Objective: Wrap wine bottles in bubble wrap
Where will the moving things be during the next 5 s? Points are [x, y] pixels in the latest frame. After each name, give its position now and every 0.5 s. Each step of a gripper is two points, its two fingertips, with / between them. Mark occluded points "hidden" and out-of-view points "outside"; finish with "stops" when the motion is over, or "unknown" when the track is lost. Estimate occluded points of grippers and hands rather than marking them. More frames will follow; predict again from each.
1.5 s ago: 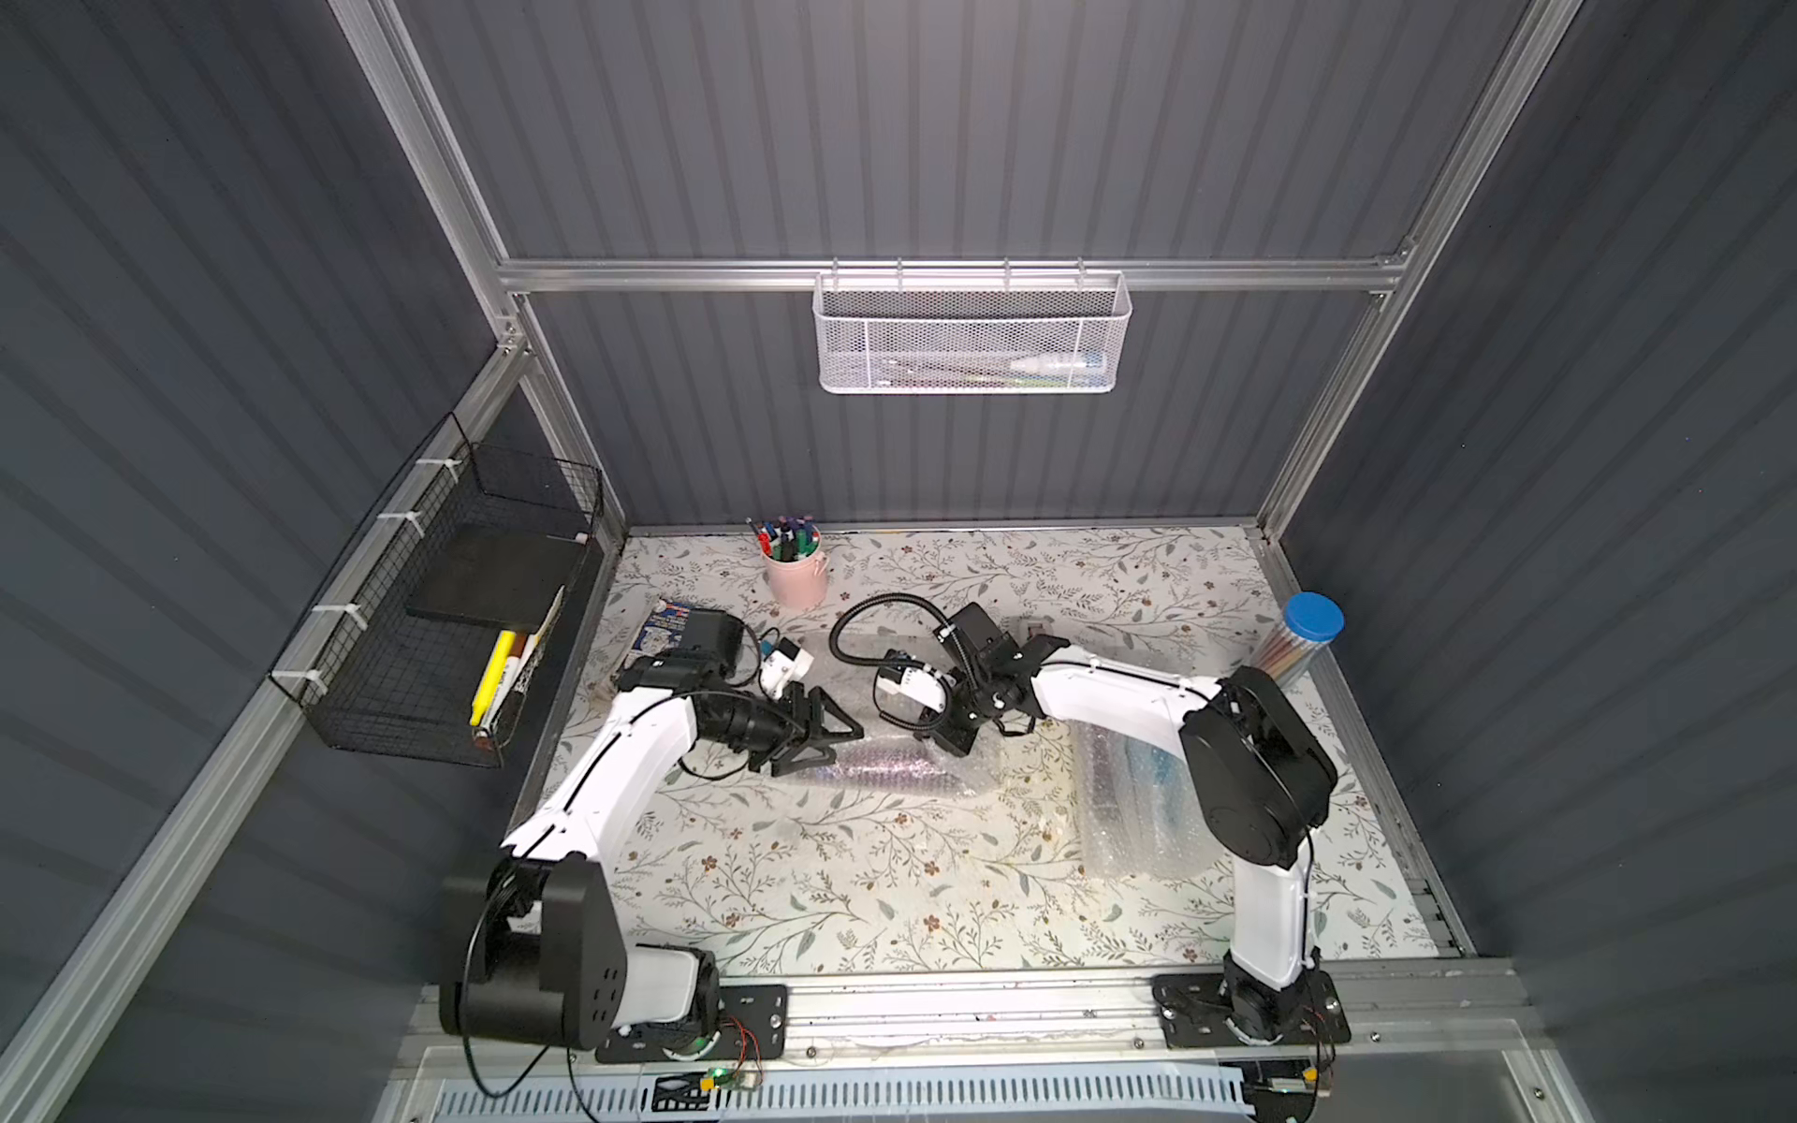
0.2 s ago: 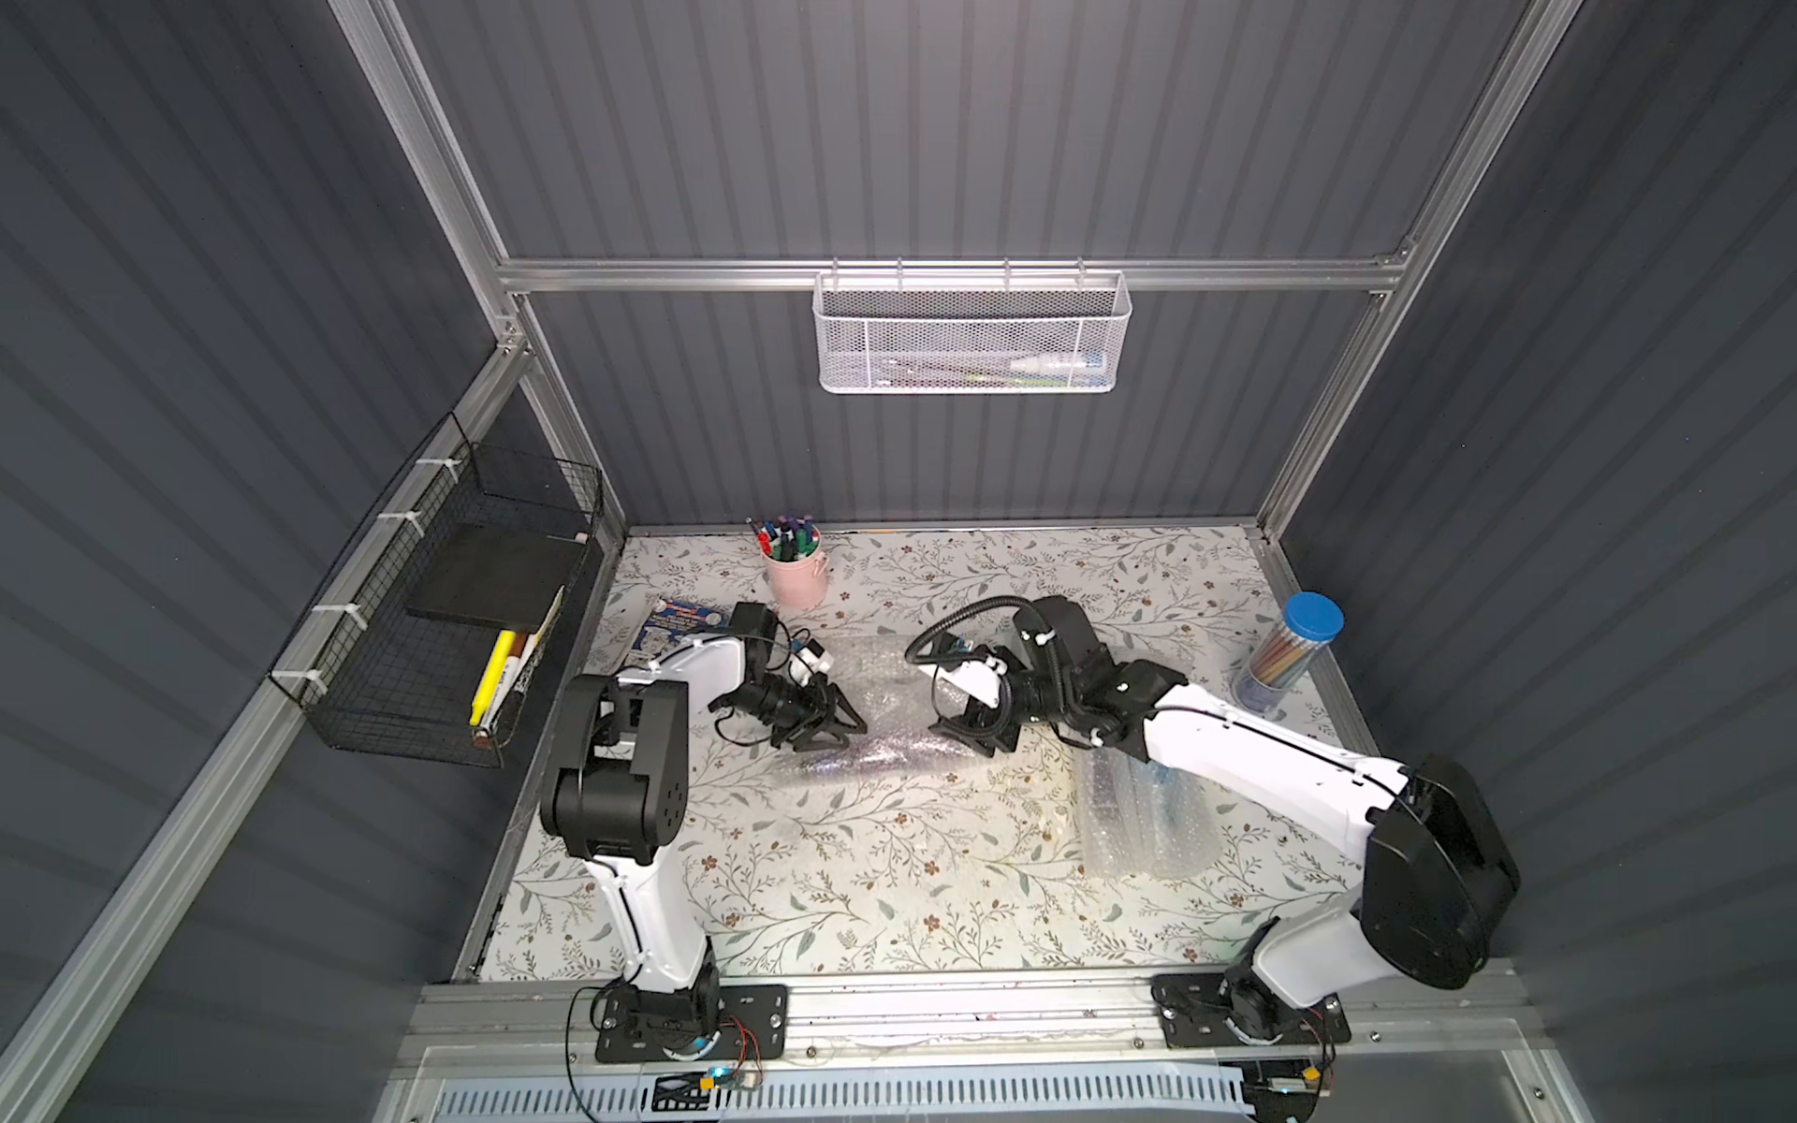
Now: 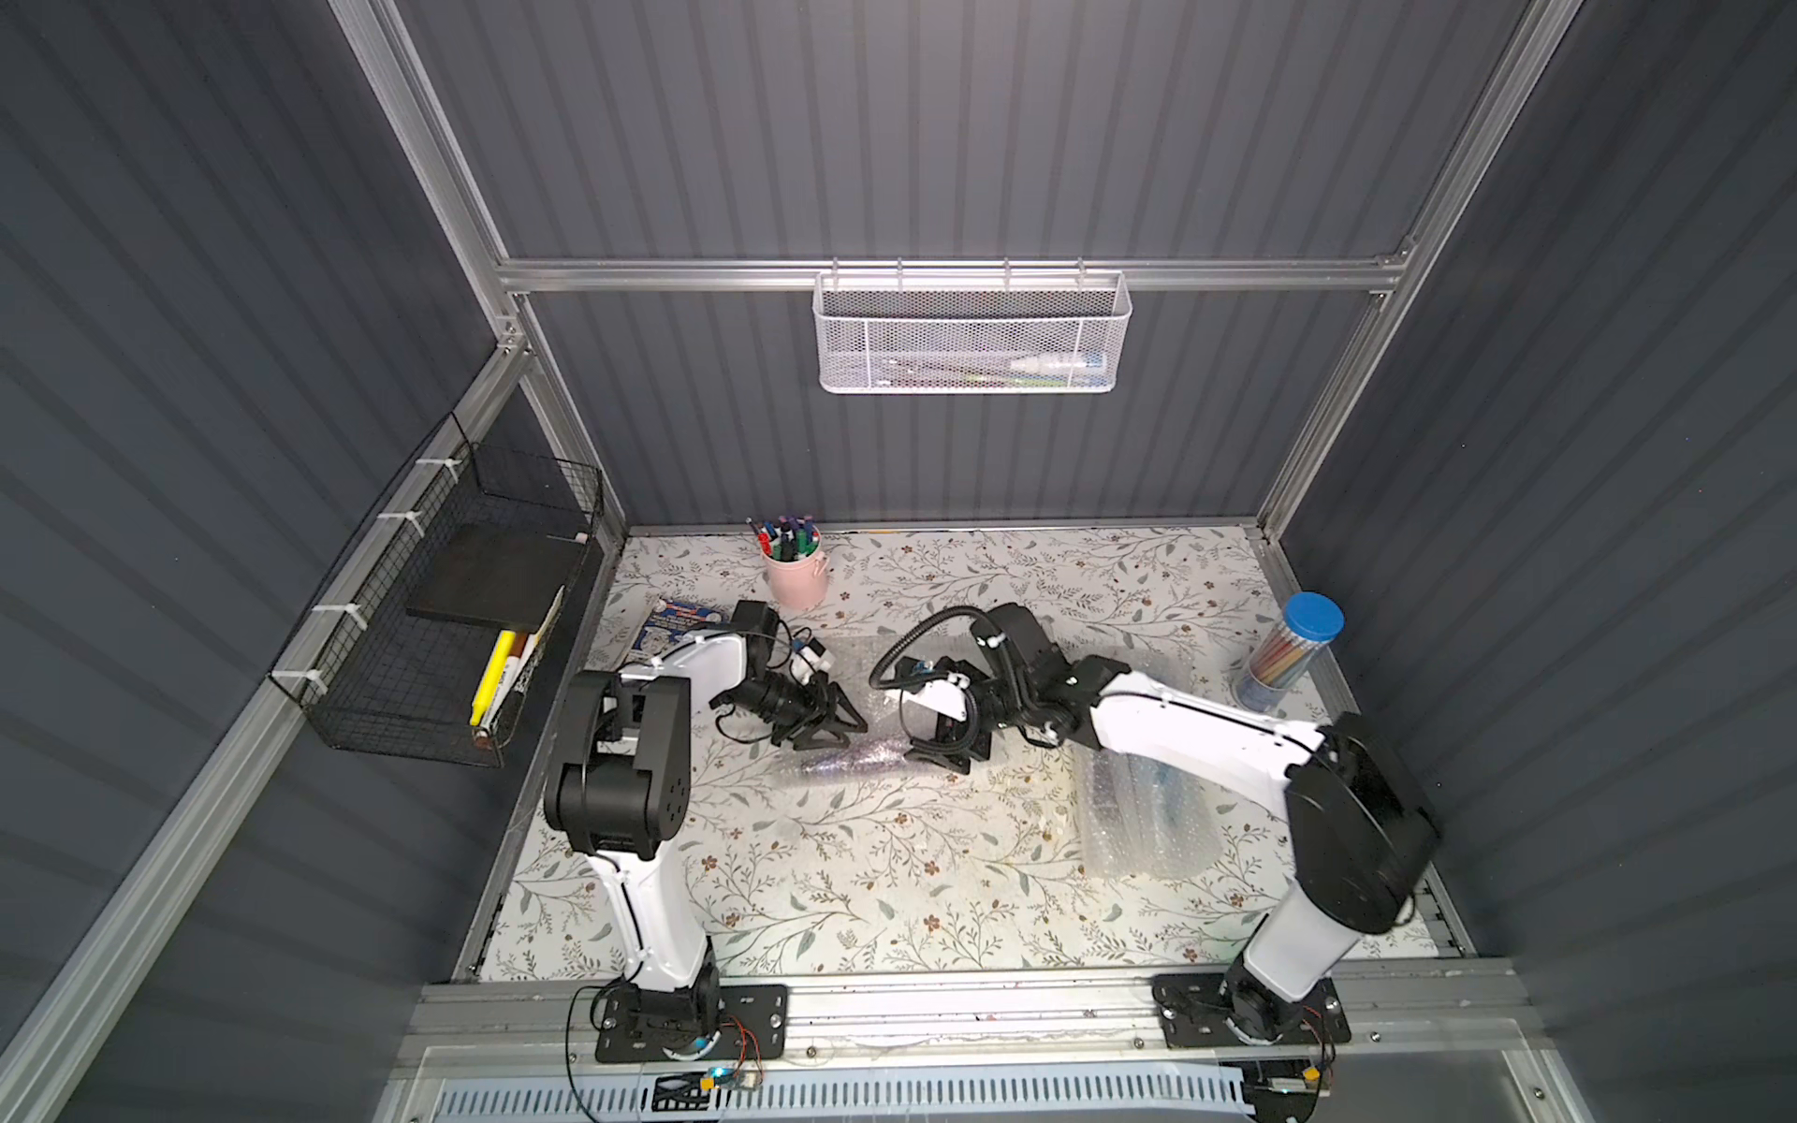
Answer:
pink wine bottle: [882, 758] [883, 759] [885, 761] [889, 767] [900, 776] [915, 785] [930, 794] [935, 802] [913, 793] [910, 801] [915, 808]
clear bubble wrap sheet: [884, 730] [886, 736] [888, 742] [892, 750] [900, 761] [910, 773] [920, 785] [924, 796] [917, 790] [915, 796] [918, 804]
robot's left gripper: [850, 741]/[867, 729] [847, 727]/[866, 714] [833, 698]/[855, 689] [810, 687]/[835, 688] [835, 729]/[859, 793] [891, 752]/[880, 821] [894, 765]/[886, 802] [902, 791]/[899, 827] [928, 783]/[933, 808] [932, 800]/[940, 817] [927, 782]/[937, 817]
robot's right gripper: [908, 755]/[916, 696] [913, 779]/[914, 730] [916, 803]/[918, 757] [914, 796]/[921, 770] [921, 807]/[926, 791] [923, 814]/[926, 801] [926, 811]/[930, 797] [960, 773]/[968, 746] [993, 853]/[992, 790] [958, 817]/[951, 758] [957, 818]/[949, 780]

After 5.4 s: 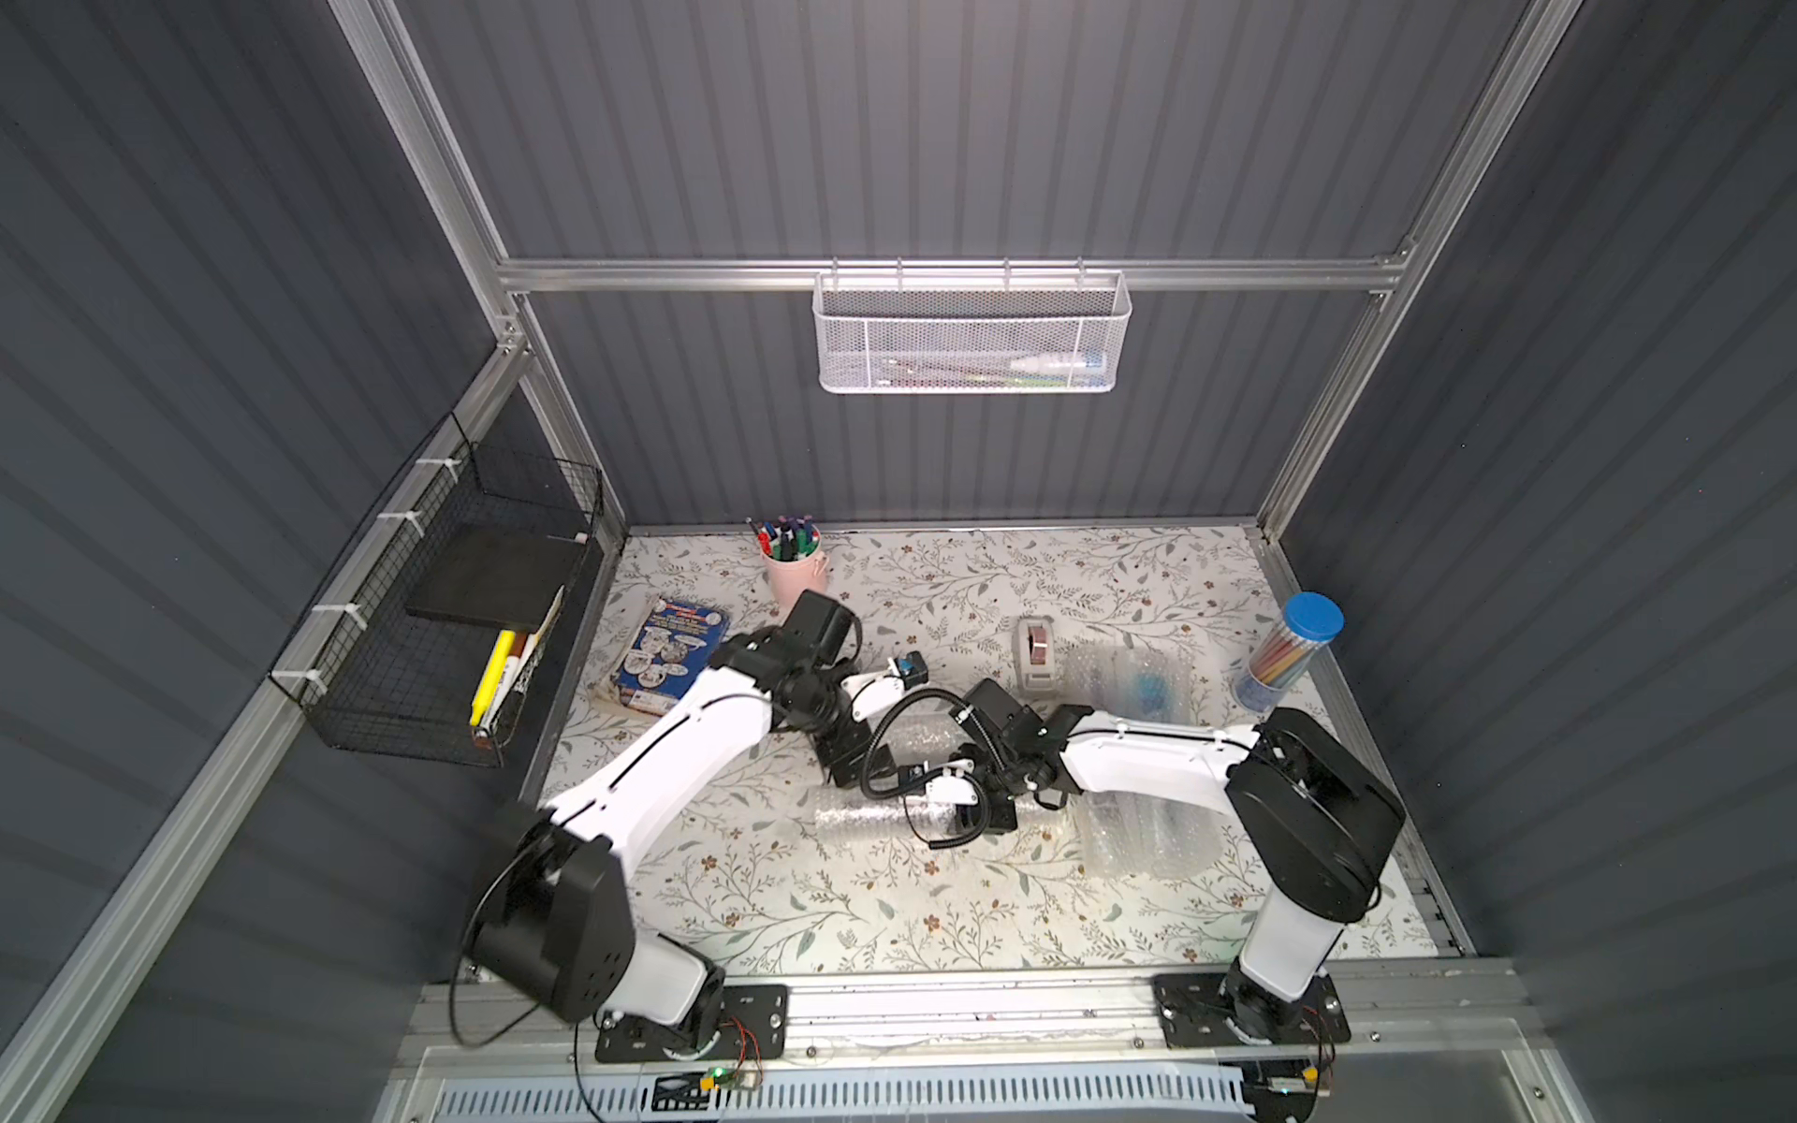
pink wine bottle: [924, 814] [930, 815] [936, 822] [941, 829] [951, 837] [955, 841] [946, 838] [938, 835] stops
robot's left gripper: [869, 710]/[894, 774] [831, 770]/[855, 846] [918, 785]/[915, 864] [909, 799]/[907, 841] [925, 810]/[923, 853] [929, 834]/[929, 870] [931, 835]/[938, 859] [932, 834]/[941, 858] [907, 767]/[930, 821] [809, 650]/[859, 701] [803, 632]/[862, 675]
robot's right gripper: [951, 832]/[947, 793] [933, 844]/[932, 820] [931, 846]/[931, 828] [931, 848]/[931, 829] [943, 834]/[943, 803] [979, 789]/[987, 744] [1021, 884]/[1016, 810] [965, 864]/[952, 804] [962, 848]/[958, 807] [937, 860]/[936, 825] [940, 870]/[943, 829]

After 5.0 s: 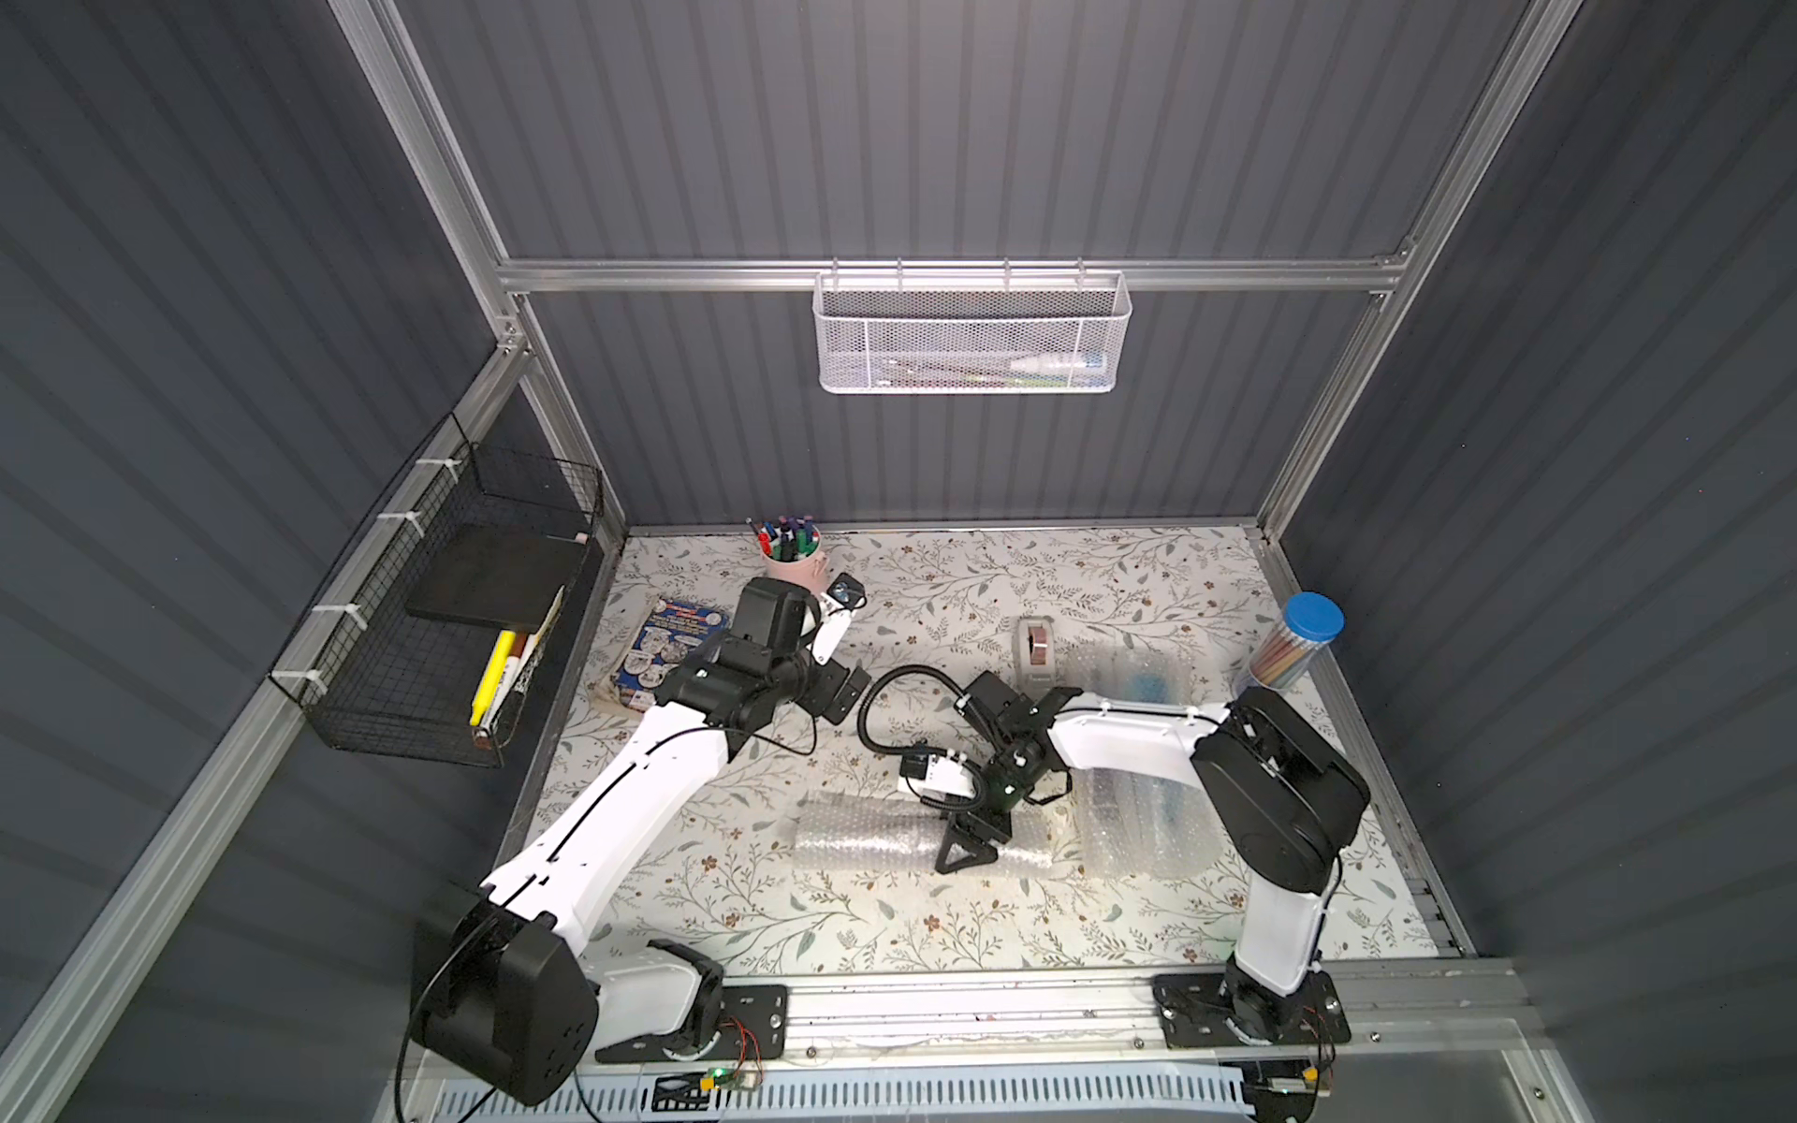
robot's left gripper: [802, 632]/[861, 676] [816, 626]/[878, 662] [892, 630]/[942, 642] [999, 647]/[1030, 650] [1024, 647]/[1047, 646] [1033, 655]/[1050, 653] [1039, 665]/[1053, 662] stops
robot's right gripper: [939, 870]/[942, 830] [954, 819]/[961, 772] [1033, 685]/[1064, 674] [1054, 640]/[1075, 641] [1045, 641]/[1063, 643] [1044, 643]/[1060, 645] [1045, 647]/[1058, 649] stops

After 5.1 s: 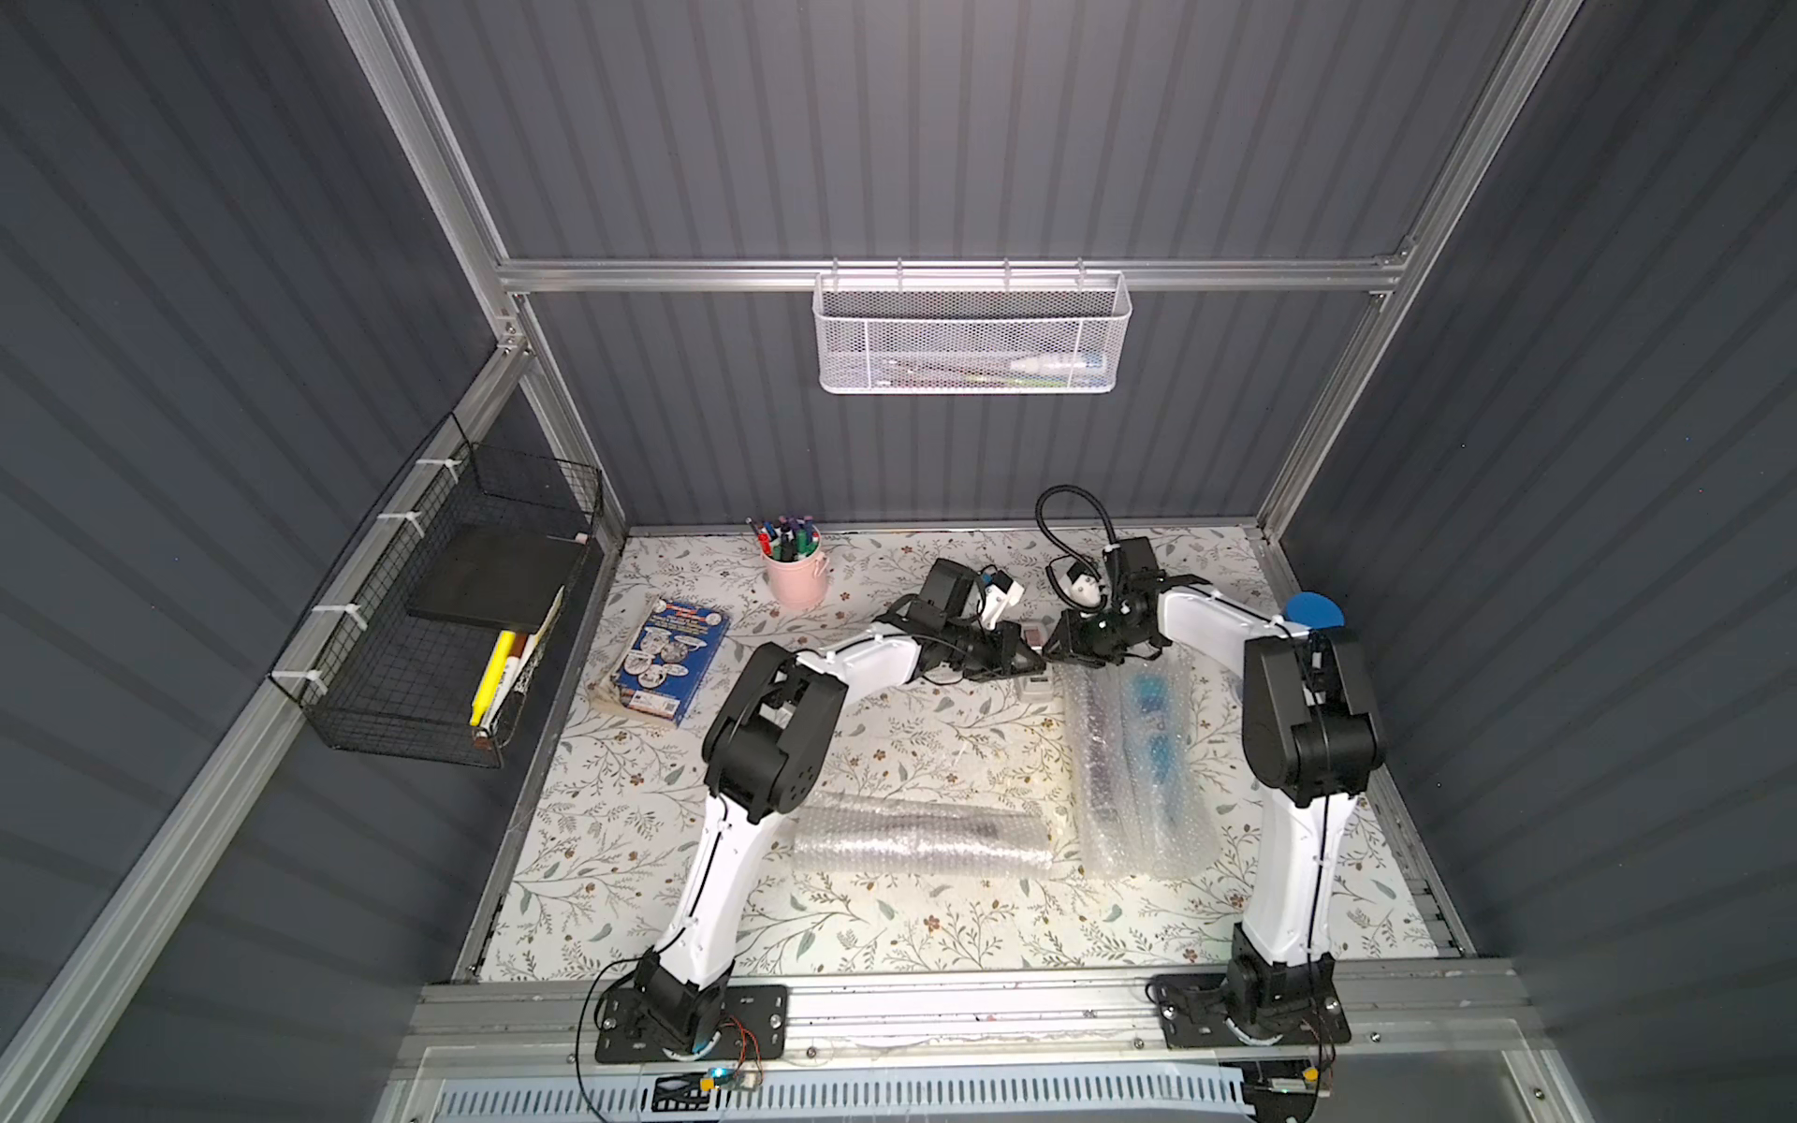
robot's left gripper: [1046, 666]/[1047, 666] [1051, 691]/[1051, 691] [1044, 709]/[1044, 709] [1040, 712]/[1041, 712] [1035, 712]/[1035, 712] [1033, 706]/[1034, 706] [957, 713]/[957, 713] [873, 733]/[873, 733] [859, 740]/[859, 740] stops
robot's right gripper: [1041, 656]/[1051, 658] [1040, 656]/[1051, 659] [1040, 658]/[1050, 660] [1040, 658]/[1050, 660] [1037, 657]/[1054, 661] [1037, 634]/[1062, 630] [1005, 724]/[1033, 692] [945, 815]/[960, 776] [926, 823]/[941, 802] [925, 852]/[933, 830] [928, 872]/[935, 832]

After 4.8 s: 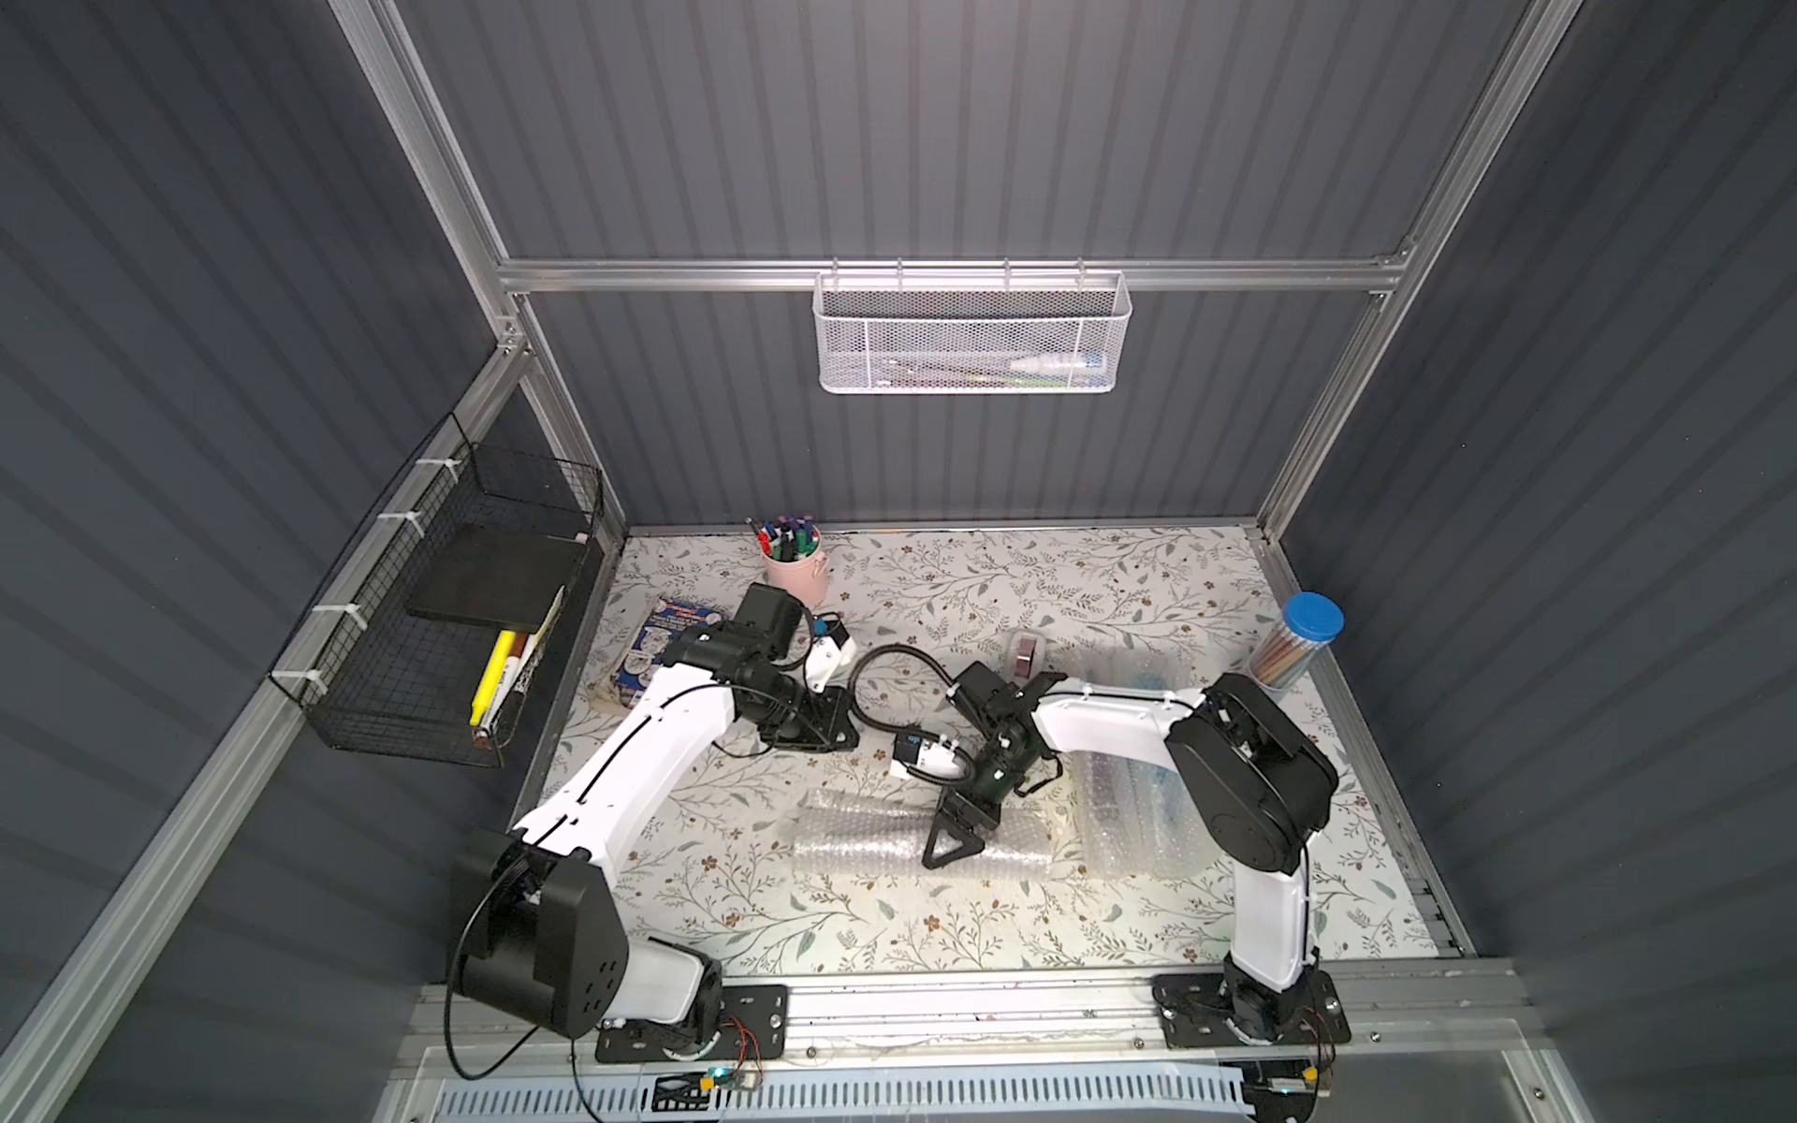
robot's left gripper: [857, 743]/[857, 743] [841, 745]/[841, 745] [859, 771]/[859, 771] [898, 810]/[899, 809] [908, 818]/[908, 817] [903, 842]/[903, 842] [905, 850]/[905, 850] [905, 850]/[906, 850] [900, 840]/[900, 840] [907, 802]/[907, 802] [906, 818]/[907, 818]
robot's right gripper: [926, 866]/[935, 831] [931, 873]/[934, 833] [931, 885]/[929, 839] [924, 853]/[924, 809] [925, 856]/[925, 812] [925, 858]/[925, 812] [919, 836]/[936, 774] [922, 809]/[935, 783] [916, 815]/[920, 809] [920, 826]/[923, 820] [923, 830]/[926, 824]

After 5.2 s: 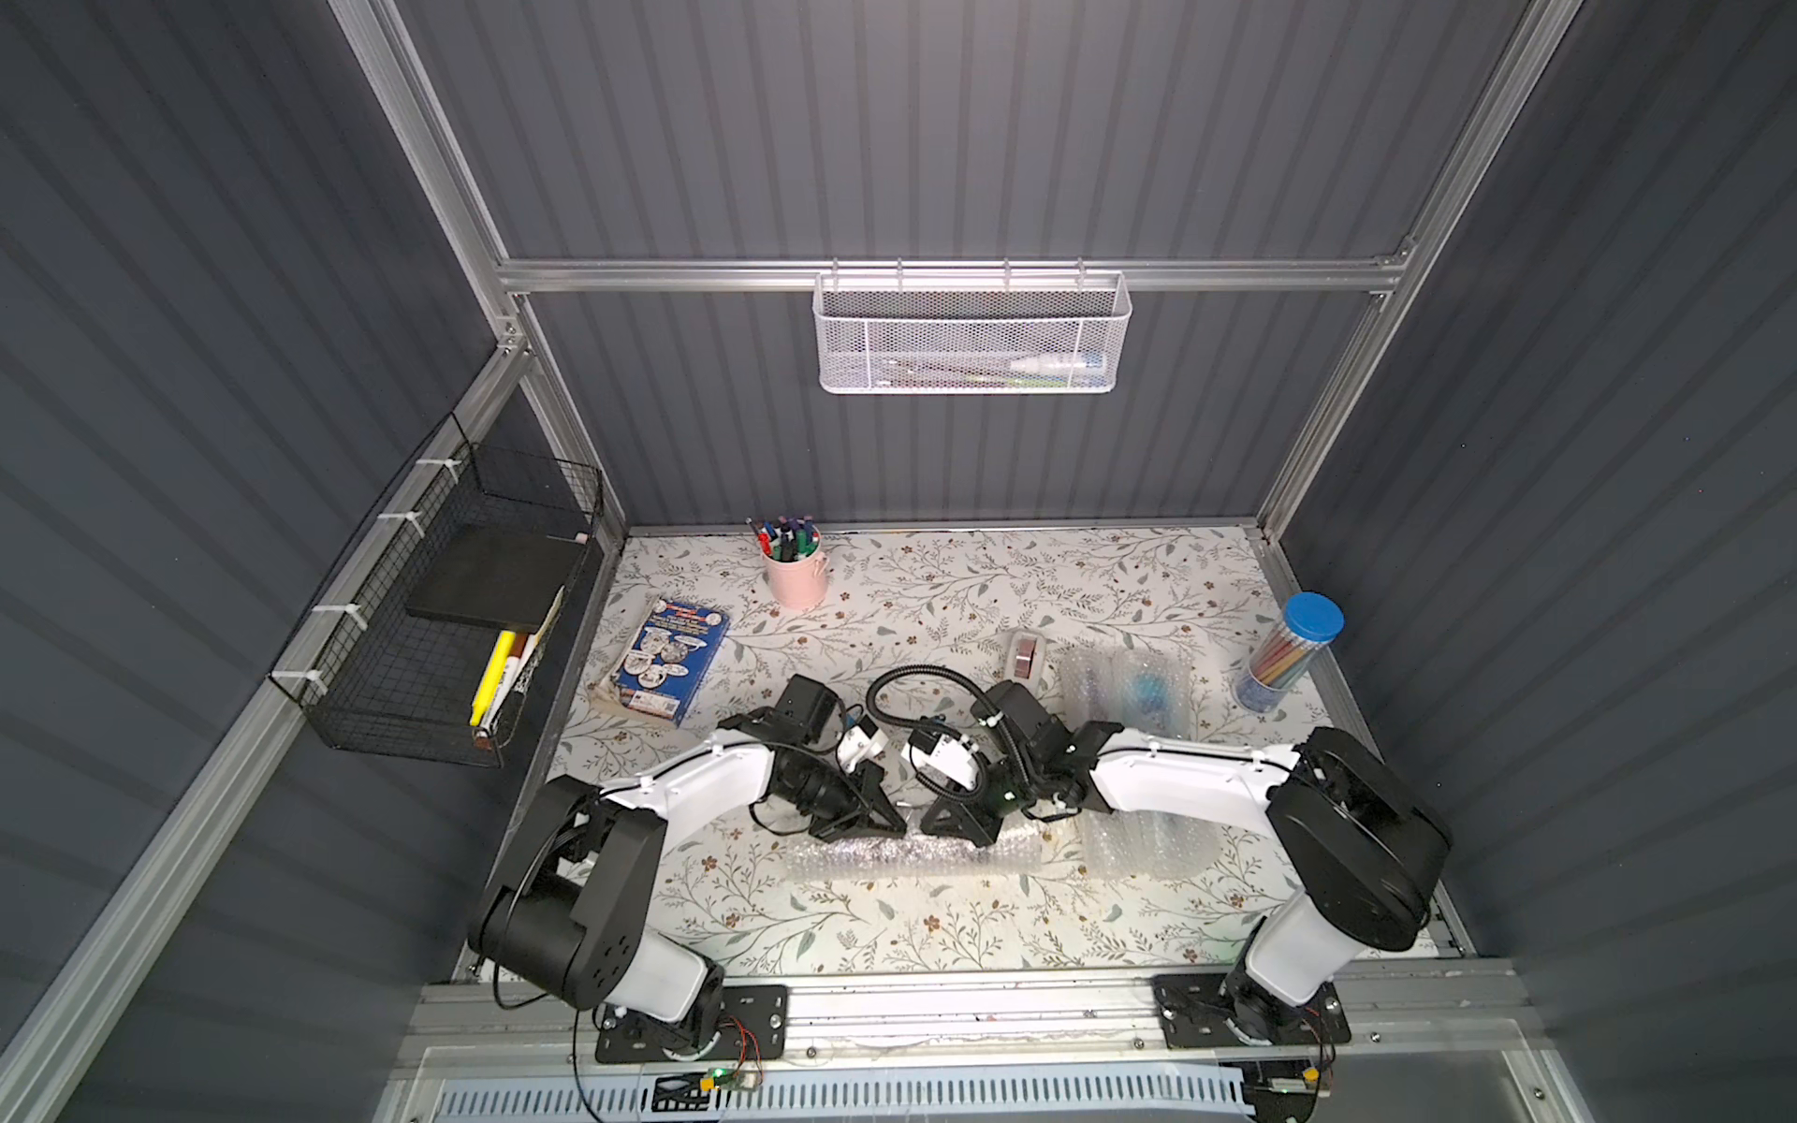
robot's left gripper: [904, 830]/[904, 830] [907, 832]/[907, 832] [905, 835]/[906, 835] [905, 836]/[906, 836] [898, 836]/[908, 831] [904, 802]/[906, 801] [911, 830]/[911, 830] [912, 852]/[912, 851] [915, 852]/[915, 852] [910, 859]/[910, 859] [891, 877]/[892, 877]

